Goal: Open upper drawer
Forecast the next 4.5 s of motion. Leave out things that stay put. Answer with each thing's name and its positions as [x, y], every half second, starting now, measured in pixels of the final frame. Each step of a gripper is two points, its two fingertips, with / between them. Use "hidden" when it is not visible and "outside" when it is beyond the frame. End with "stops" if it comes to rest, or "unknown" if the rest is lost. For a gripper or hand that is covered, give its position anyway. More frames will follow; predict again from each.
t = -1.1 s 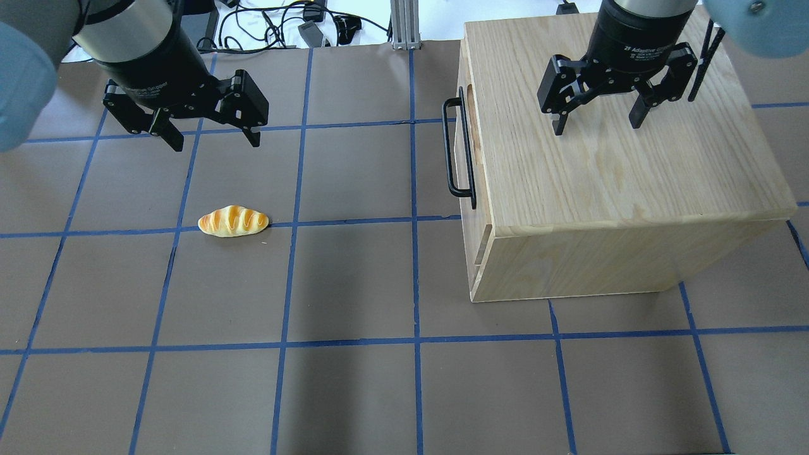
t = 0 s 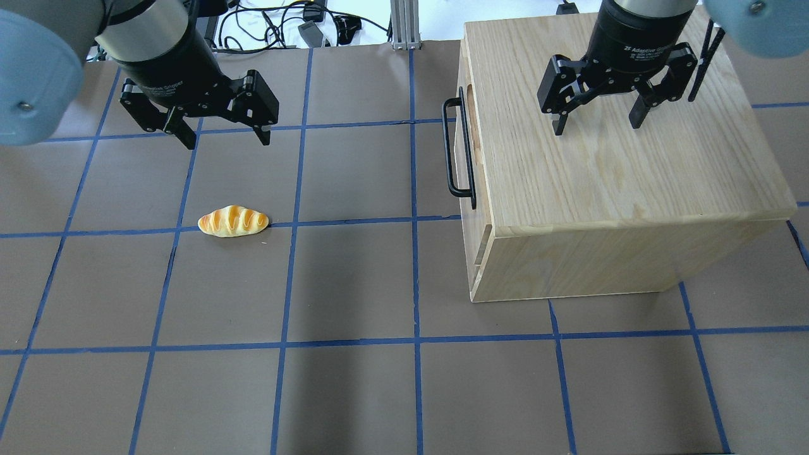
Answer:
wooden upper drawer with black handle: [546, 152] [546, 152] [546, 152] [546, 152] [530, 152] [487, 154] [444, 157] [412, 158] stops
left gripper: [191, 147]/[267, 143] [274, 141]/[343, 135] [350, 136]/[413, 127] [388, 142]/[448, 130] [381, 153]/[439, 140] [338, 156]/[396, 142] [295, 159]/[352, 144] [257, 160]/[314, 145] [228, 157]/[285, 142] [204, 150]/[266, 135]

